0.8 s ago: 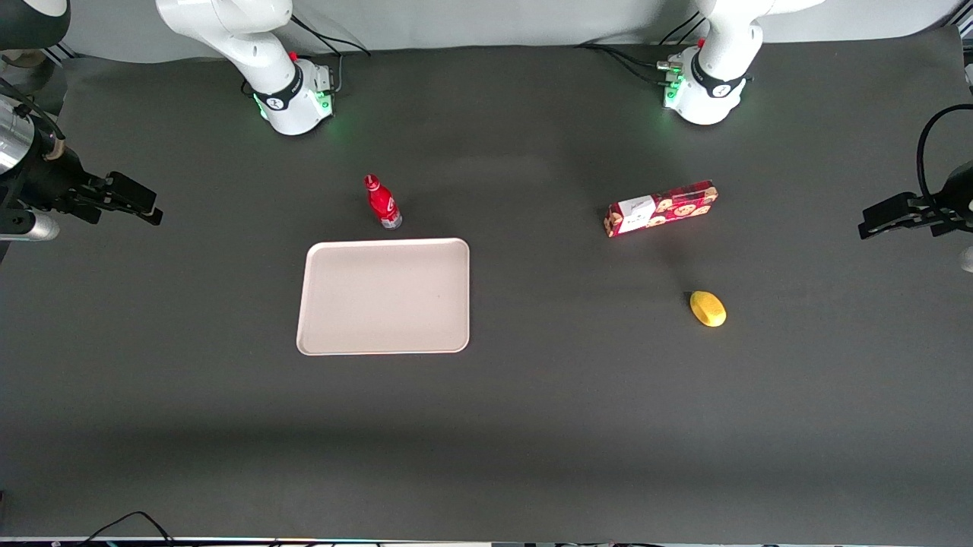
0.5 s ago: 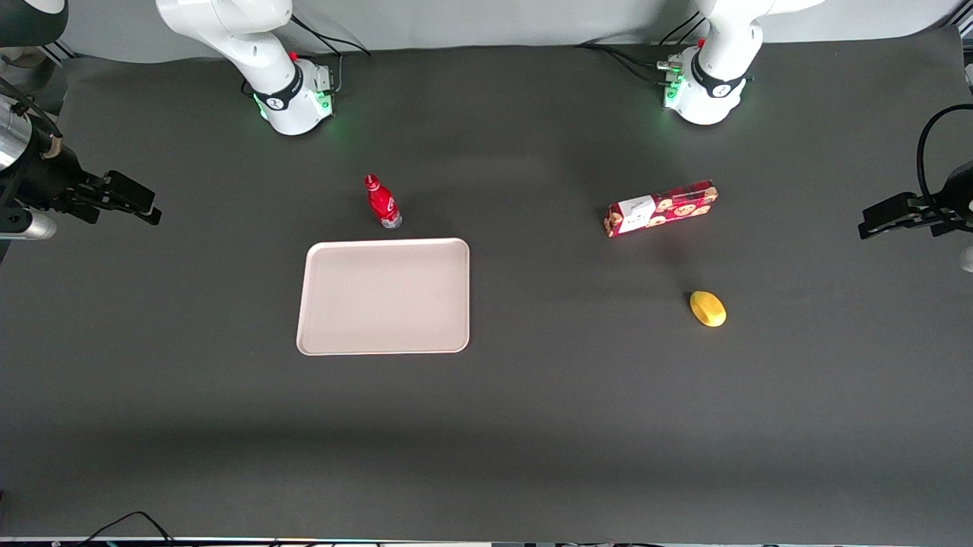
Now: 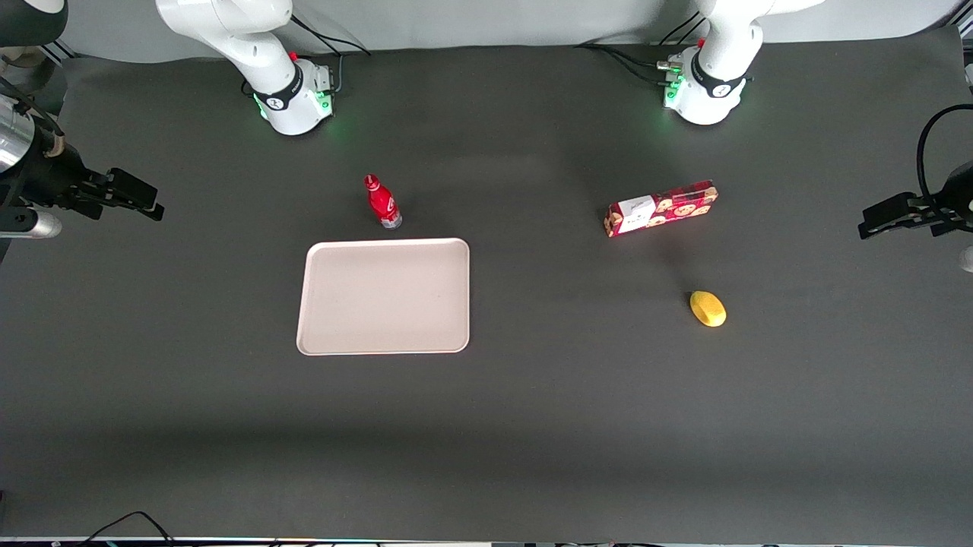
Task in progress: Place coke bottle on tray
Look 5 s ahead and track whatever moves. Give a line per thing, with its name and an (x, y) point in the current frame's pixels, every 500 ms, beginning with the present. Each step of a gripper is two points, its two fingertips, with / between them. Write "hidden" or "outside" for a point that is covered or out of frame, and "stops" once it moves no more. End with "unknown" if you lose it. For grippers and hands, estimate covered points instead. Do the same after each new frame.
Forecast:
red coke bottle: (383, 202) (383, 202) (383, 202) (383, 202) (383, 202) (383, 202) (383, 202) (368, 195) (353, 188) (338, 181) (311, 214)
gripper: (104, 214)/(160, 215) (202, 189)/(259, 190) (295, 167)/(350, 167) (331, 193)/(377, 192) (346, 185)/(388, 184) (356, 183)/(397, 182) (365, 189)/(401, 187) (377, 190)/(392, 190) (377, 190)/(392, 189) (315, 164)/(333, 162) (280, 157)/(300, 154)

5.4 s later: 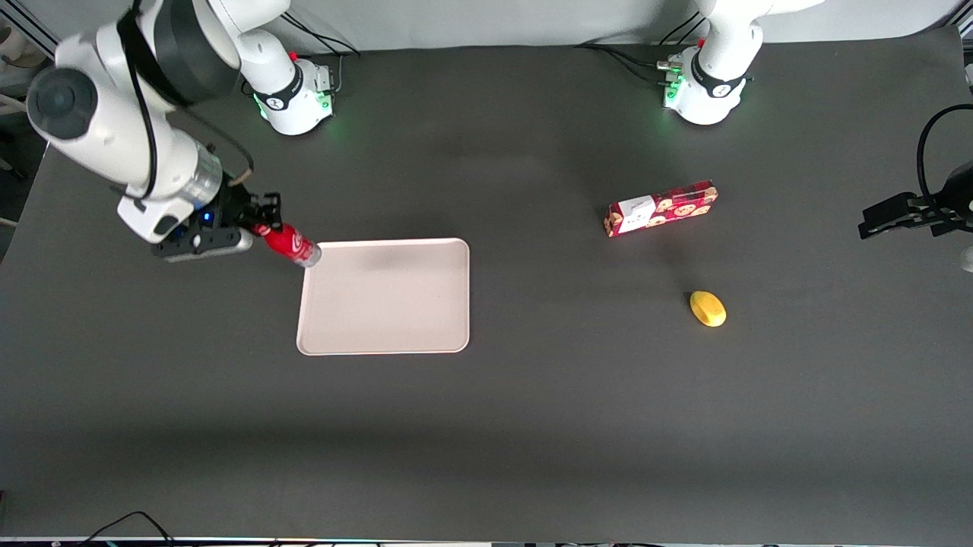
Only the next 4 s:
red coke bottle: (289, 243) (305, 284) (310, 291) stops
gripper: (262, 233)/(280, 230) (286, 280)/(302, 278) (294, 292)/(310, 290) (287, 294)/(318, 291) (274, 299)/(318, 295) (178, 251)/(231, 247) (124, 217)/(176, 215) (117, 223)/(170, 224) (83, 226)/(136, 230)

